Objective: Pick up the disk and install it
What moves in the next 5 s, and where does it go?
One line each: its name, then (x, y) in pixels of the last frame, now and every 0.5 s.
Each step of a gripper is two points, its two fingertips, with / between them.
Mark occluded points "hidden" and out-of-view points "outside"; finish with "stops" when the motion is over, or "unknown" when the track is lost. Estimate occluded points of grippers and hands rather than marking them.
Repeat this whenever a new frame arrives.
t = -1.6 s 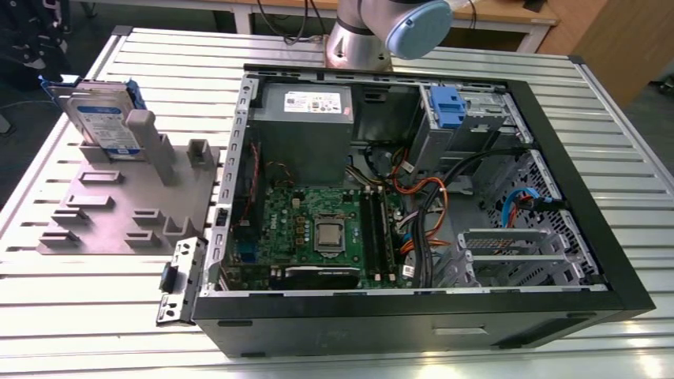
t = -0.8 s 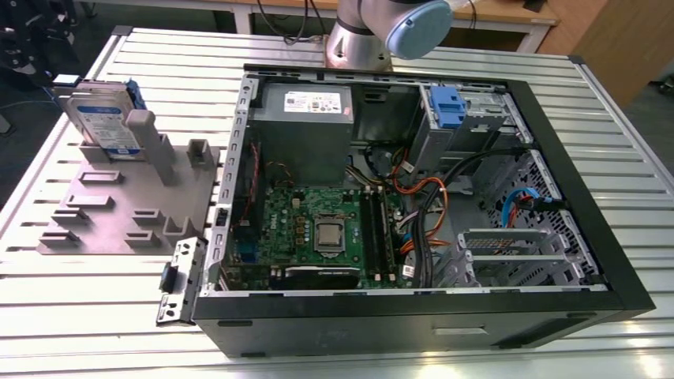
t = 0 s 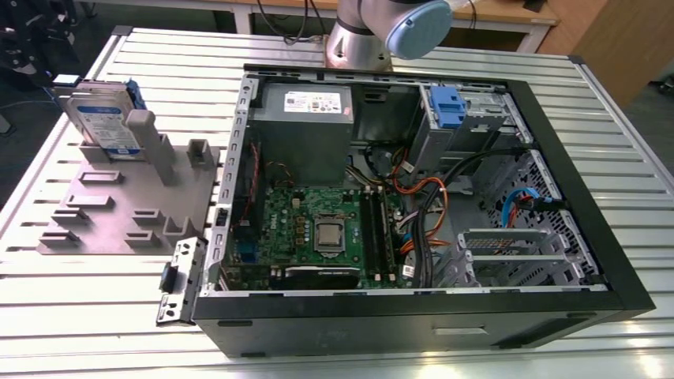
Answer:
gripper: (77, 67)/(53, 87) (77, 67)/(53, 87) (77, 67)/(53, 87) (79, 63)/(56, 85) (79, 65)/(58, 87) (79, 68)/(61, 91) (78, 73)/(60, 96) (78, 78)/(62, 101) (79, 82)/(65, 105) (79, 88)/(69, 105) (81, 91)/(71, 106)

